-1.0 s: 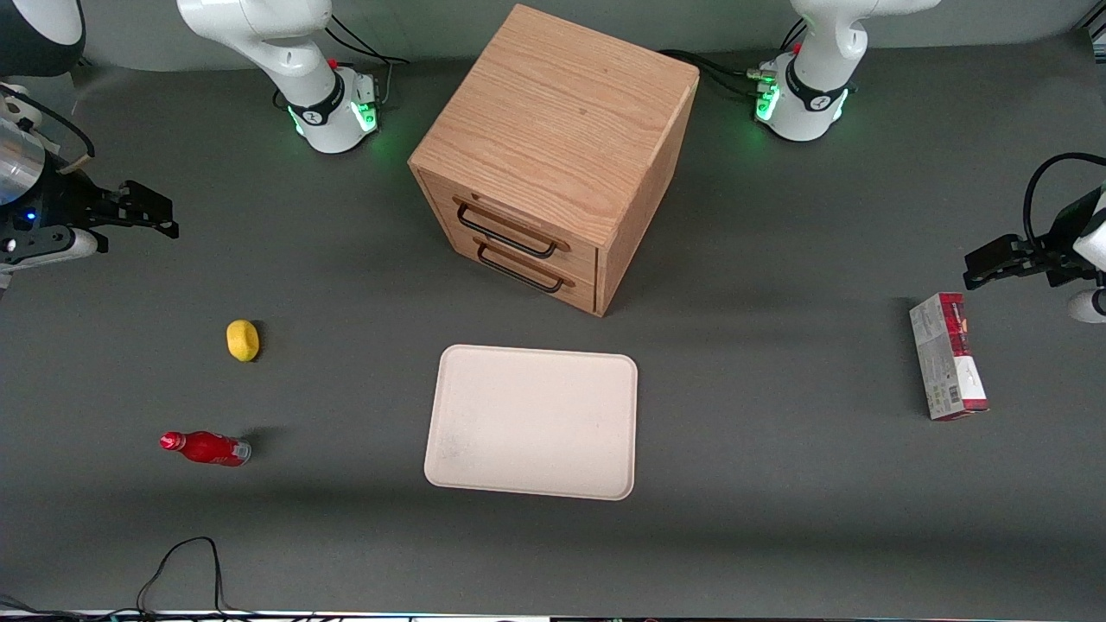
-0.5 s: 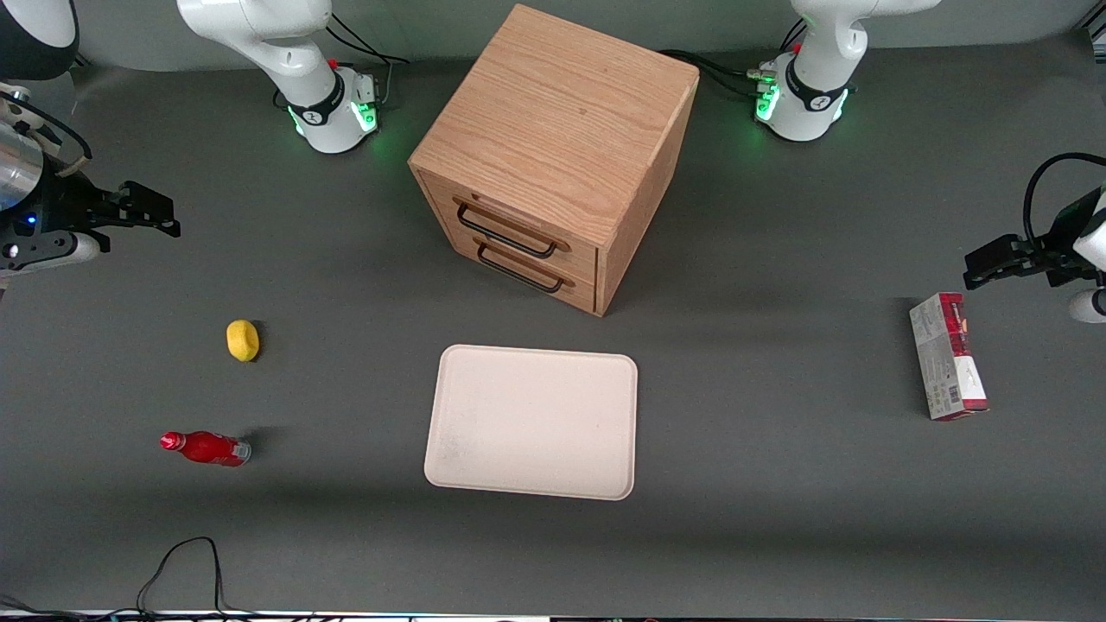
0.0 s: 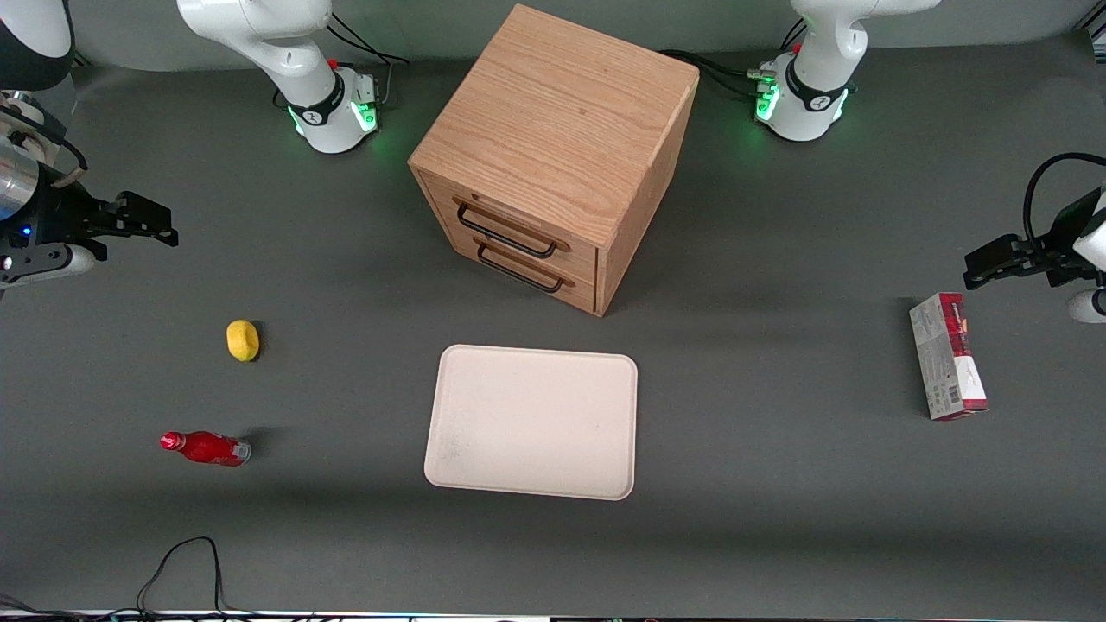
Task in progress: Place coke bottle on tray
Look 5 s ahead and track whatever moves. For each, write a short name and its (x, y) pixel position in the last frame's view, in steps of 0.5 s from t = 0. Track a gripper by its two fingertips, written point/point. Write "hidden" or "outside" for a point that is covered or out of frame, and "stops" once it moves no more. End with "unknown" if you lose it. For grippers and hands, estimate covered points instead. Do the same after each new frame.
gripper: (109, 253)/(174, 240) (105, 255)/(171, 244) (105, 255)/(171, 244) (51, 306)/(121, 300) (62, 393)/(127, 389) (116, 424)/(173, 420) (138, 428)/(192, 424) (144, 435)/(198, 431) (151, 439)/(203, 434) (180, 441)/(198, 440) (180, 438)/(198, 437)

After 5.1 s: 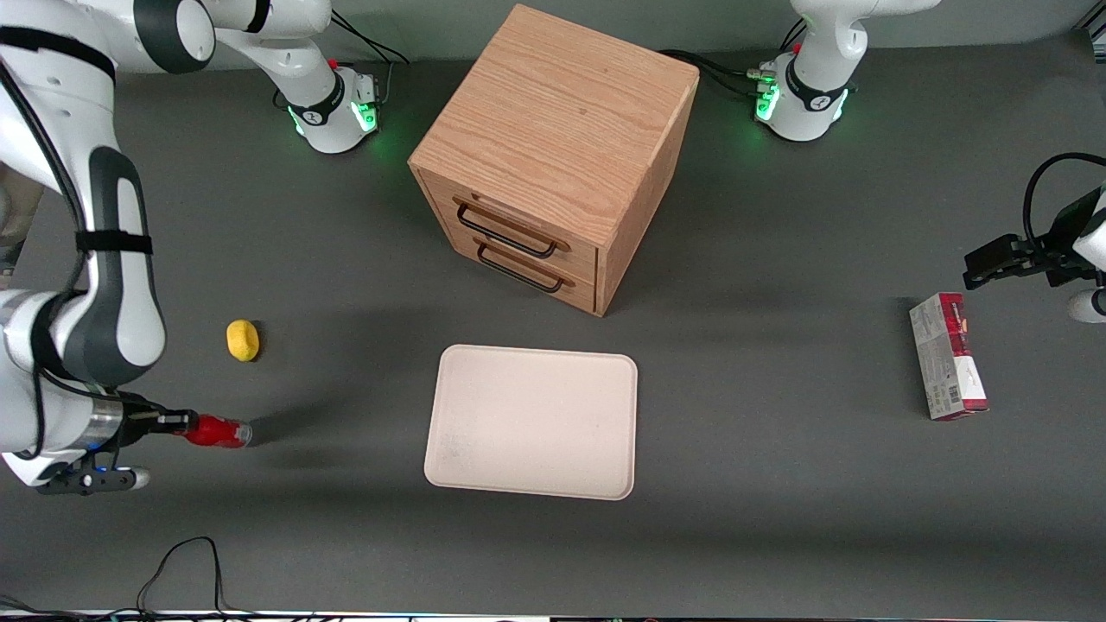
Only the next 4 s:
red coke bottle: (209, 430) (170, 346) (188, 287) (272, 319) (396, 397) (449, 434) stops
gripper: (177, 426)/(195, 425) (120, 333)/(141, 332) (123, 253)/(144, 251) (248, 304)/(269, 305) (381, 387)/(399, 390) (432, 421)/(449, 424) (425, 418)/(460, 424) (380, 391)/(436, 397) (244, 305)/(305, 302)

